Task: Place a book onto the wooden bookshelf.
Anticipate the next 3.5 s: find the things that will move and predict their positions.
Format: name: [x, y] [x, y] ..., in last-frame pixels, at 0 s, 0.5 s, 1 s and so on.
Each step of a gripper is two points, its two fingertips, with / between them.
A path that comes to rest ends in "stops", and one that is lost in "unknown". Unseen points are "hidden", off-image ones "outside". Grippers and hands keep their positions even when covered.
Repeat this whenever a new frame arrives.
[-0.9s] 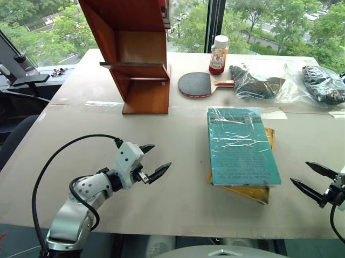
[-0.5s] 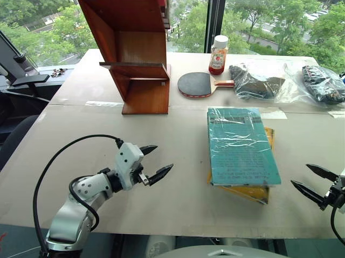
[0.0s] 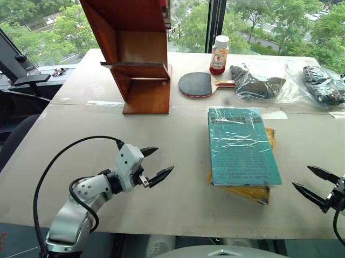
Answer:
teal plastic-wrapped book: [240, 146] [240, 146] [242, 147] [244, 117] [236, 68] [208, 37] [147, 43] [137, 58]
left gripper: [159, 148]/[174, 166] [205, 149]/[212, 149] [220, 150]/[225, 147] [221, 125]/[224, 122] [204, 76]/[209, 77] [175, 39]/[184, 44] [125, 46]/[133, 51] [121, 52]/[128, 55]
right gripper: [307, 166]/[292, 182] [307, 157]/[293, 182] [311, 156]/[296, 182] [314, 149]/[298, 174] [309, 125]/[293, 149] [305, 92]/[291, 116] [292, 74]/[282, 99] [287, 76]/[278, 100]

